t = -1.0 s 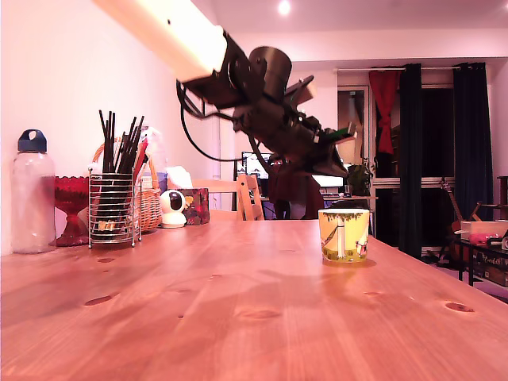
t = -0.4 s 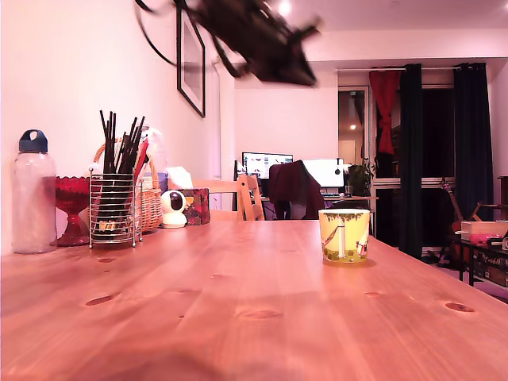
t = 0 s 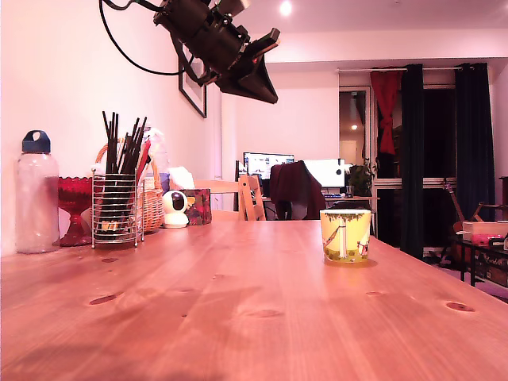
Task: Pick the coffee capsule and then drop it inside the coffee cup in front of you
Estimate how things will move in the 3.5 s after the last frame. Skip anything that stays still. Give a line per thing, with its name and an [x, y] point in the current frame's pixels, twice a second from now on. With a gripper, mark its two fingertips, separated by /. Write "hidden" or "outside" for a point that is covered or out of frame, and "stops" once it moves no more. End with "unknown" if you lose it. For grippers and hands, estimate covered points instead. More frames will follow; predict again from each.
gripper: [277, 99]/[277, 99] [269, 117]/[269, 117] [197, 125]/[197, 125] [137, 143]/[137, 143] [82, 162]/[83, 162] [43, 192]/[43, 192] [5, 176]/[5, 176] outside

